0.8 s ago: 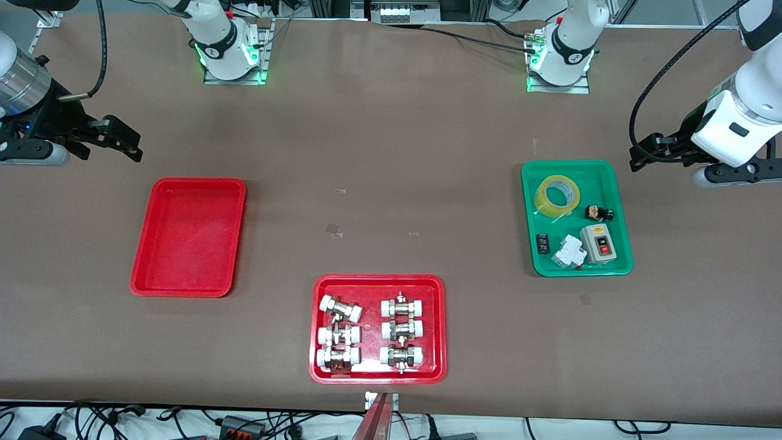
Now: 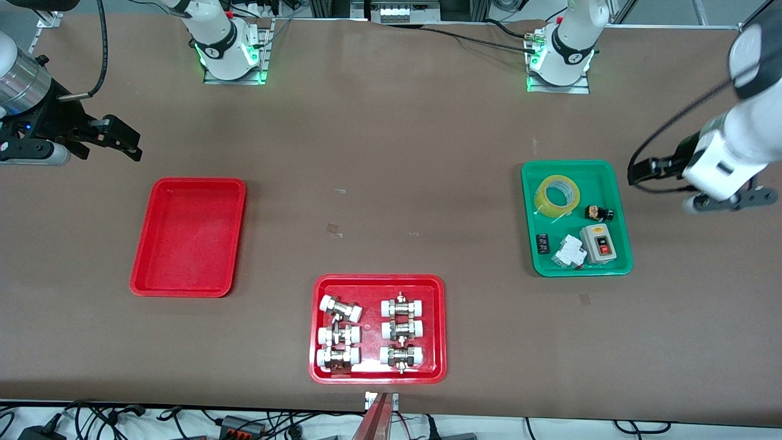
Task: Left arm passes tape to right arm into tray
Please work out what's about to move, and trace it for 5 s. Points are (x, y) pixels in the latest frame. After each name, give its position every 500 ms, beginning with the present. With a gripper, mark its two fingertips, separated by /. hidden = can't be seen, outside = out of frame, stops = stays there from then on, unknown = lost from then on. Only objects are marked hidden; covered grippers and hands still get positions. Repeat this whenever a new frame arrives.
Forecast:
yellow tape roll: (557, 196) (557, 196) (557, 196) (557, 196) (557, 196) (559, 195) (560, 193) (506, 203) (413, 211) (339, 204) (312, 198)
robot's left gripper: (629, 182)/(673, 177) (582, 192)/(617, 189) (571, 183)/(604, 180) (566, 192)/(597, 189) (561, 193)/(589, 189) (569, 193)/(577, 192) (578, 192)/(586, 191) (525, 201)/(533, 201) (423, 218)/(431, 219) (347, 209)/(354, 212) (318, 199)/(326, 202)
robot's right gripper: (89, 155)/(137, 157) (89, 155)/(137, 157) (89, 155)/(137, 157) (89, 155)/(137, 157) (89, 155)/(137, 157) (89, 155)/(137, 157) (89, 155)/(137, 157) (89, 155)/(137, 157) (100, 156)/(146, 158) (128, 152)/(167, 147) (209, 188)/(234, 179)

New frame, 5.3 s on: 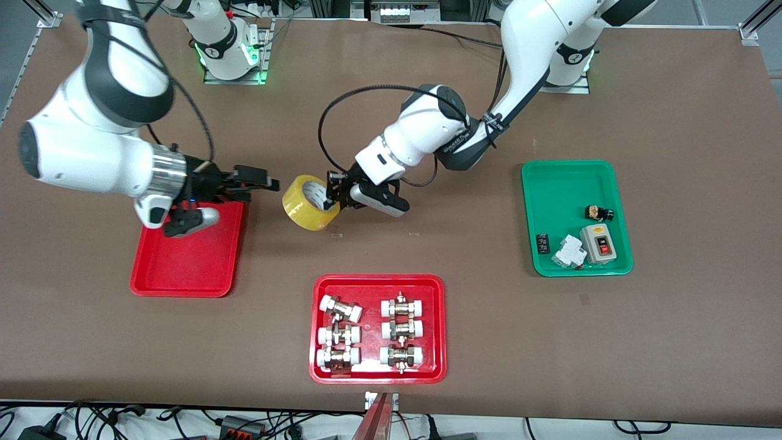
yellow tape roll: (310, 203) (318, 215) (318, 215) (318, 220) (300, 228) (249, 234) (208, 230) (204, 229) stops
robot's left gripper: (323, 208)/(331, 211) (331, 221)/(338, 223) (330, 220)/(337, 222) (329, 223)/(337, 226) (353, 252)/(379, 258) (466, 262)/(500, 259) (565, 221)/(604, 217) (630, 217)/(677, 207) (624, 167)/(671, 160) (625, 170)/(672, 163) (622, 175)/(669, 169)
robot's right gripper: (249, 198)/(276, 187) (283, 214)/(311, 203) (291, 219)/(314, 210) (294, 221)/(313, 213) (294, 222)/(311, 215) (220, 230)/(233, 223) (187, 228)/(193, 220) (182, 232)/(191, 218) (149, 247)/(170, 225) (112, 212)/(151, 198) (107, 159)/(153, 155)

